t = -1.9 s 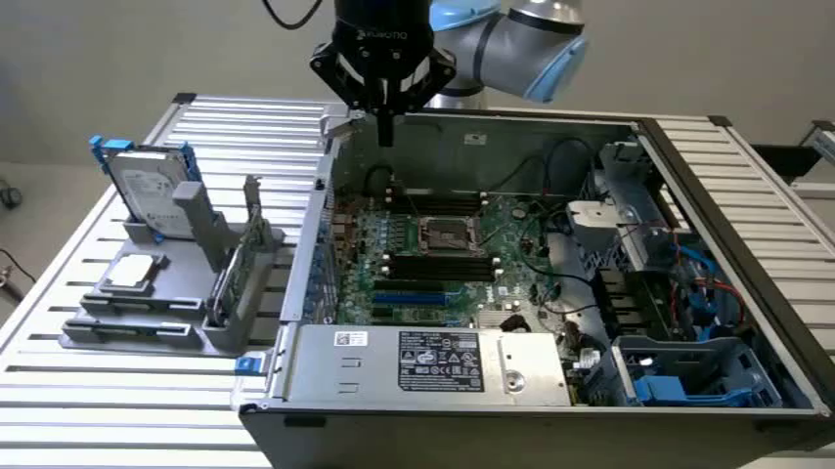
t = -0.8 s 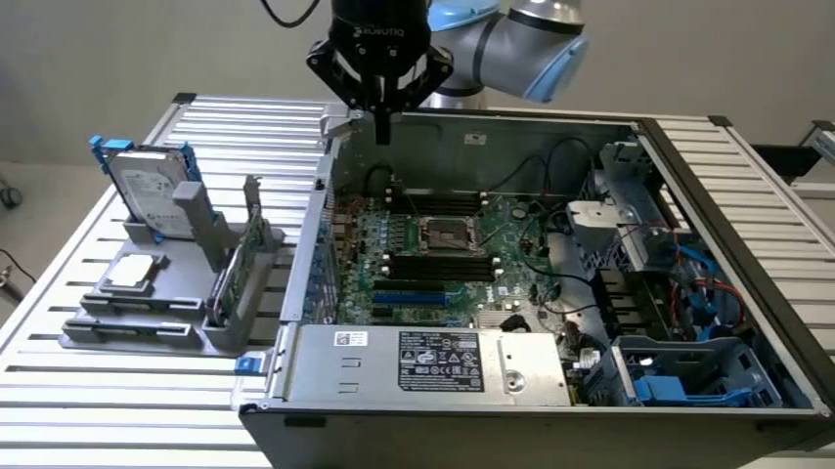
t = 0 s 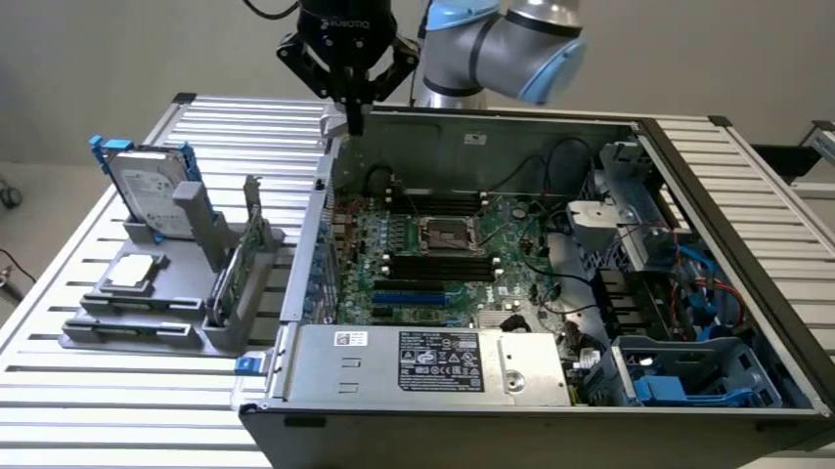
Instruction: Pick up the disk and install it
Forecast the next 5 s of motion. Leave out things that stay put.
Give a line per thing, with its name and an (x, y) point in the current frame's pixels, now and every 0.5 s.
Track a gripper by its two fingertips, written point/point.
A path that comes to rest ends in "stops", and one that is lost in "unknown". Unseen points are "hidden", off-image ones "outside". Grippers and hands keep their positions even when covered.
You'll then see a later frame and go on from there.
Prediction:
gripper: (361, 137)/(360, 137) (340, 131)/(339, 131) (320, 125)/(319, 125) (300, 120)/(299, 120) (280, 116)/(280, 116) (261, 113)/(260, 113) (242, 110)/(241, 110) (222, 109)/(221, 109) (201, 108)/(200, 108) (180, 109)/(180, 109) (159, 110)/(159, 110)

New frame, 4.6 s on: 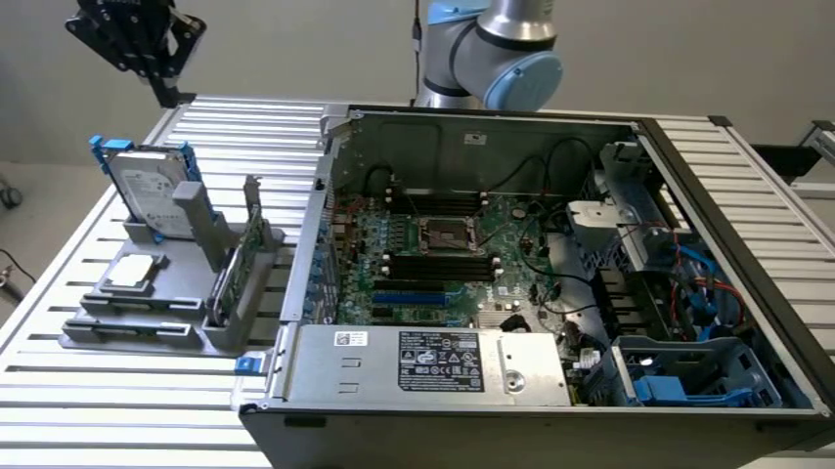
gripper: (176, 110)/(176, 109) (155, 110)/(155, 110) (134, 111)/(134, 111) (115, 111)/(114, 111) (114, 110)/(114, 110) (114, 110)/(114, 110) (114, 110)/(114, 110) (109, 110)/(108, 110) stops

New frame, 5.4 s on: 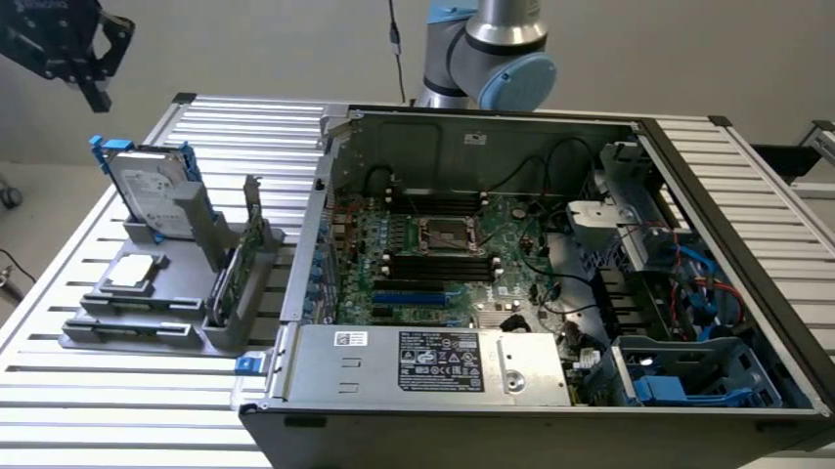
gripper: (107, 114)/(106, 114) (107, 116)/(106, 116) (107, 117)/(106, 118) (107, 120)/(107, 120) (108, 122)/(107, 122) (108, 125)/(108, 125) (110, 128)/(109, 129) (112, 131)/(112, 131) (119, 132)/(119, 133) stops

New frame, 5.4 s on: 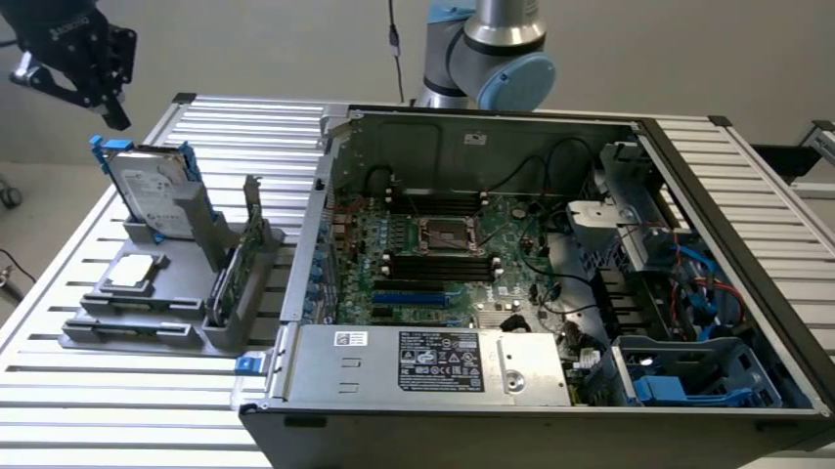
gripper: (124, 132)/(123, 133) (124, 132)/(124, 132) (124, 132)/(124, 133) (124, 132)/(124, 133) (124, 132)/(124, 133) (121, 131)/(121, 132) (118, 130)/(118, 130) (116, 130)/(116, 130) (116, 129)/(113, 134) (120, 124)/(109, 141) (124, 125)/(108, 148)

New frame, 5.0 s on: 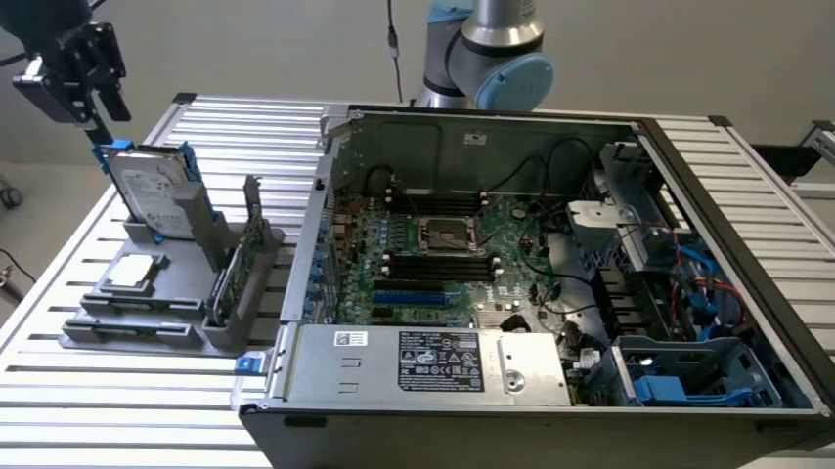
gripper: (124, 125)/(108, 148) (128, 132)/(111, 154) (131, 138)/(115, 160) (134, 143)/(117, 165) (135, 147)/(118, 170) (137, 152)/(120, 174) (139, 156)/(122, 179) stops

